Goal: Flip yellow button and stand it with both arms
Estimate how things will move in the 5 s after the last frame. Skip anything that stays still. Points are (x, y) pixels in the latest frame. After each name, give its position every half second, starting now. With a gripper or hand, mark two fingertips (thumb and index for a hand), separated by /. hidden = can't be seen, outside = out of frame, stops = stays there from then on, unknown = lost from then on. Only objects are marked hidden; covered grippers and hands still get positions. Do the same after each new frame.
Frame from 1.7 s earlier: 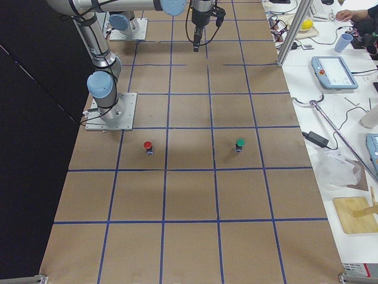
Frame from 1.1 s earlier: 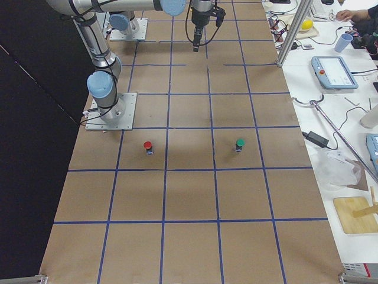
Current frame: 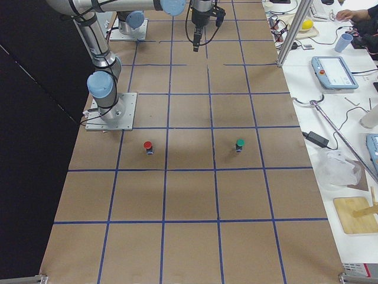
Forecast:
robot's left gripper: outside outside outside/(191, 4) (195, 2)/(192, 7) (194, 3)/(191, 7) (193, 4)/(192, 6) outside/(197, 1) (204, 5)/(203, 5) (206, 8)/(206, 5) (207, 2)/outside outside
robot's right gripper: (198, 40)/(195, 52) (197, 41)/(194, 53) (196, 43)/(193, 54) (196, 44)/(193, 55) (196, 43)/(193, 55) (197, 43)/(194, 55) (198, 44)/(195, 56) (205, 38)/(196, 50) (215, 23)/(200, 34) (219, 12)/(202, 21) (221, 5)/(204, 13)

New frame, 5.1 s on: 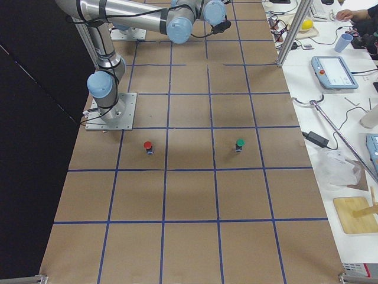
robot's left gripper: outside outside outside outside outside outside outside outside (203, 5)/outside (201, 3)/(205, 5) outside/(205, 2)
robot's right gripper: (222, 2)/(205, 10) outside/(204, 5) outside/(202, 1) outside outside outside outside outside (227, 9)/(219, 12) (221, 39)/(214, 44) (212, 65)/(208, 71)

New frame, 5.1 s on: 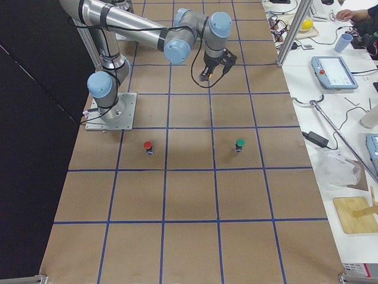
yellow push button: (206, 77) (206, 105) (206, 124) (204, 136) (203, 139) (202, 141) (201, 143) (199, 144) stops
human hand: (339, 19)/(336, 18) (339, 19)/(336, 18) (338, 18)/(335, 14) (336, 17)/(332, 7) (334, 16)/(329, 8) (334, 14)/(329, 8) (334, 13)/(330, 8) (337, 11)/(334, 7) (339, 12)/(336, 9) (338, 15)/(336, 13) (340, 15)/(337, 14)
robot's right gripper: (210, 73)/(206, 79) (209, 102)/(205, 106) (212, 126)/(206, 128) (209, 136)/(203, 138) (207, 138)/(201, 140) (207, 139)/(201, 141) (205, 143)/(199, 145) (206, 141)/(195, 144) (210, 135)/(195, 140) (215, 118)/(202, 125) (217, 76)/(209, 86)

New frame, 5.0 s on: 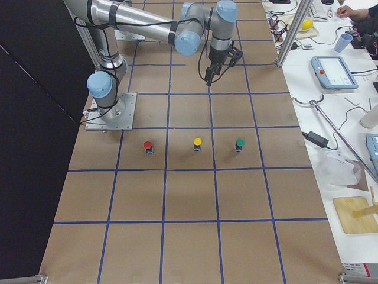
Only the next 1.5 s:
robot's right gripper: (217, 76)/(209, 86) (204, 46)/(201, 56) (200, 44)/(198, 56) (196, 43)/(194, 54)

